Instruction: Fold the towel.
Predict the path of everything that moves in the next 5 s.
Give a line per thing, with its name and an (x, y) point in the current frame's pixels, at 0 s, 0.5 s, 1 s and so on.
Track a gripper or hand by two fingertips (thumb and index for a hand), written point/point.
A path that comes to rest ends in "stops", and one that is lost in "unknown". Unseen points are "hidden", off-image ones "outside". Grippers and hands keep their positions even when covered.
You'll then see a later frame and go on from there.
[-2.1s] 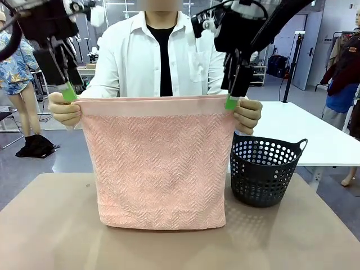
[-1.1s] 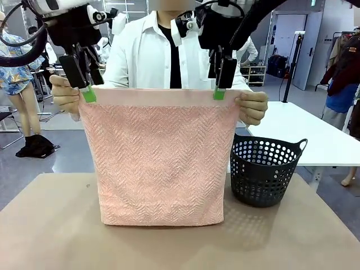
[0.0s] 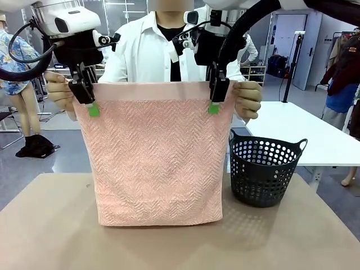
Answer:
pink towel: (157, 152) (155, 152) (155, 153) (153, 153) (153, 137) (152, 120) (152, 103) (152, 112) (152, 121) (153, 122) (155, 120)
hand on the left: (73, 84)/(67, 80) (72, 84)/(66, 80) (74, 99)/(71, 103) (98, 172)/(111, 184) (97, 135)/(107, 145) (95, 99)/(102, 106) (93, 63)/(98, 66) (84, 74)/(89, 80) (74, 85)/(80, 94) (74, 87)/(79, 96) (78, 86)/(82, 93)
hand on the right: (231, 85)/(233, 86) (229, 85)/(232, 86) (227, 100)/(227, 104) (208, 155)/(201, 165) (213, 126)/(209, 136) (219, 98)/(217, 106) (224, 69)/(225, 76) (225, 76)/(225, 84) (226, 82)/(224, 91) (227, 84)/(225, 93) (229, 85)/(226, 93)

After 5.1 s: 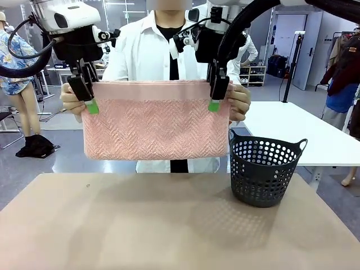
pink towel: (155, 119) (156, 123) (156, 127) (151, 173) (148, 200) (157, 200) (165, 201) (169, 210) (168, 224) stops
hand on the left: (79, 86)/(83, 93) (86, 97)/(90, 105) (93, 108)/(98, 118) (104, 163)/(93, 171) (114, 189)/(96, 194) (131, 182)/(116, 190) (149, 176)/(137, 187) (157, 181)/(144, 194) (151, 191)/(137, 206) (155, 181)/(150, 192) (175, 170)/(174, 175)
hand on the right: (229, 86)/(227, 93) (221, 97)/(219, 107) (214, 109)/(211, 120) (200, 161)/(210, 169) (190, 186)/(203, 191) (184, 182)/(199, 190) (179, 178)/(195, 189) (179, 185)/(196, 198) (196, 190)/(205, 199) (220, 158)/(218, 165) (233, 135)/(228, 138)
robot's left gripper: (94, 113)/(100, 102) (75, 73)/(80, 60) (0, 21)/outside outside outside stops
robot's right gripper: (211, 103)/(213, 111) (229, 65)/(228, 80) (295, 27)/(286, 34) outside outside stops

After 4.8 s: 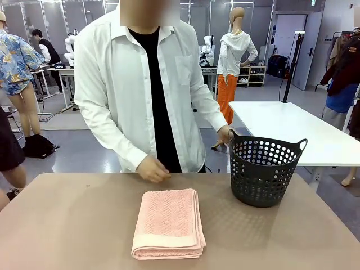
black perforated basket: (264, 170) (256, 163) (259, 97) (273, 101) (277, 107) stops
hand on the left: (168, 172)/(169, 177) (186, 167)/(182, 172) (218, 158)/(214, 161) (229, 149)/(227, 154) (238, 148)/(236, 154) (242, 151)/(236, 157) (227, 155)/(220, 161) (212, 160)/(204, 165) (213, 157)/(205, 161) (224, 147)/(217, 152) (229, 144)/(222, 148)
hand on the right: (230, 135)/(228, 142) (237, 134)/(227, 133) (239, 86)/(246, 89) (256, 90)/(255, 97) (263, 94)/(259, 102) (250, 101)/(247, 105) outside outside outside outside outside
robot's left gripper: outside outside outside outside (78, 141)/(64, 146) (112, 167)/(96, 178) (134, 181)/(118, 194) (134, 178)/(119, 191) (134, 179)/(119, 191) (139, 187)/(127, 199) (147, 198)/(135, 210)

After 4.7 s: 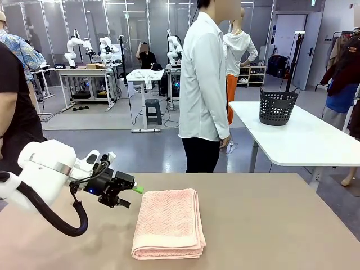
pink towel: (168, 224) (168, 224) (168, 224) (171, 224) (172, 224) (169, 222) (134, 217) (103, 219) (73, 221) (48, 223) (48, 223)
robot's left gripper: (143, 193)/(131, 205) (148, 200)/(137, 213) (152, 205)/(143, 219) (156, 206)/(149, 216) (154, 210)/(152, 214) (150, 209)/(150, 211) (117, 202)/(116, 204) (57, 210)/(56, 212) (29, 210)/(27, 213) (32, 199)/(24, 211) (29, 190)/(17, 202)

